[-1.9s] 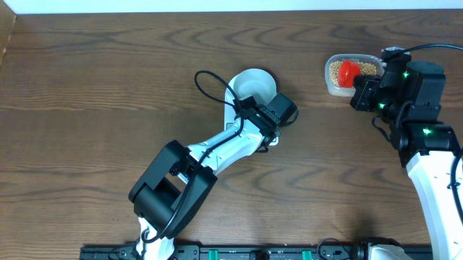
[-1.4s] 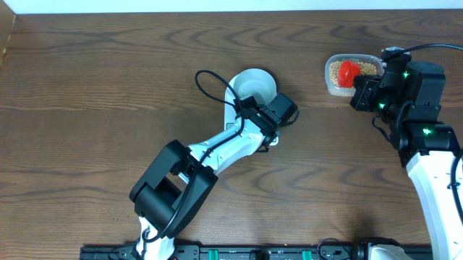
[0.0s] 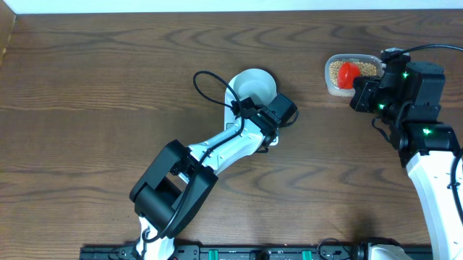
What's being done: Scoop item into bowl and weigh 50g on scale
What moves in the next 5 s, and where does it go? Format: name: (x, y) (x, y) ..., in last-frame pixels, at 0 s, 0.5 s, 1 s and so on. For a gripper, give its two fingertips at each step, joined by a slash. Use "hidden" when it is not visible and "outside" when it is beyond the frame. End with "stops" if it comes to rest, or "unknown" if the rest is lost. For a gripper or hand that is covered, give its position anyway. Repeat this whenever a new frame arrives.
robot's left gripper: (253, 134)/(254, 133) (254, 132)/(255, 132) (254, 132)/(255, 132) (245, 141)/(246, 141) (229, 129)/(260, 122) (207, 109)/(242, 124) (203, 98)/(230, 122) (217, 85)/(241, 112) (216, 98)/(240, 123) stops

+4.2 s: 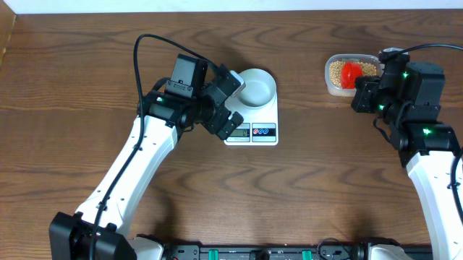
red scoop: (352, 76) (355, 77) (357, 79) (362, 74) (371, 59) (369, 76) (365, 75) (360, 74) (356, 74) stops
robot's right gripper: (358, 80)/(358, 80) (358, 80)/(358, 80) (357, 80)/(357, 80) (376, 63)/(376, 63) (377, 57)/(377, 57) (373, 70)/(373, 70) (373, 70)/(373, 70) (365, 70)/(365, 70) (362, 69)/(362, 69) (360, 71)/(360, 71) (357, 73)/(357, 73)

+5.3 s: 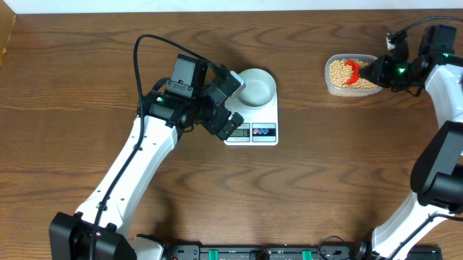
red scoop: (352, 72) (351, 69) (357, 66) (347, 65) (337, 63) (325, 63) (303, 67) (282, 72) (263, 76) (254, 82) (254, 82)
robot's right gripper: (361, 72)/(361, 72) (363, 70)/(363, 70) (371, 68)/(371, 68) (371, 65)/(371, 65) (366, 63)/(366, 63) (335, 63)/(335, 63) (301, 66)/(301, 66) (285, 69)/(285, 69) (275, 75)/(275, 75) (265, 81)/(265, 81) (269, 81)/(269, 81)

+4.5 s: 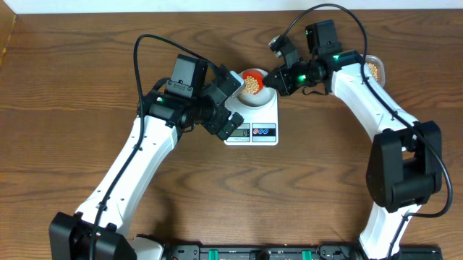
red scoop: (254, 82) (254, 82) (254, 82) (255, 81) (261, 74) (263, 74) hidden hidden hidden hidden (361, 81)
robot's right gripper: (265, 81)/(265, 81) (269, 81)/(269, 81) (263, 83)/(263, 83) (264, 82)/(264, 82) (270, 77)/(270, 77) (272, 78)/(272, 78) (271, 61)/(271, 61) (311, 42)/(311, 42) (369, 41)/(369, 41) (367, 59)/(367, 59) (363, 69)/(363, 69)

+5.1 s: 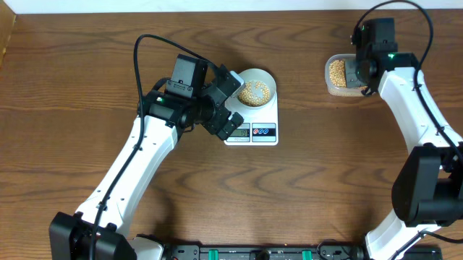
red scoop: (361, 81) (356, 78) (351, 76) stops
robot's right gripper: (361, 74)/(361, 74) (356, 78)/(356, 78) (352, 79)/(352, 79) (347, 79)/(347, 79) (351, 79)/(351, 79) (355, 79)/(355, 79) (354, 81)/(354, 81) stops

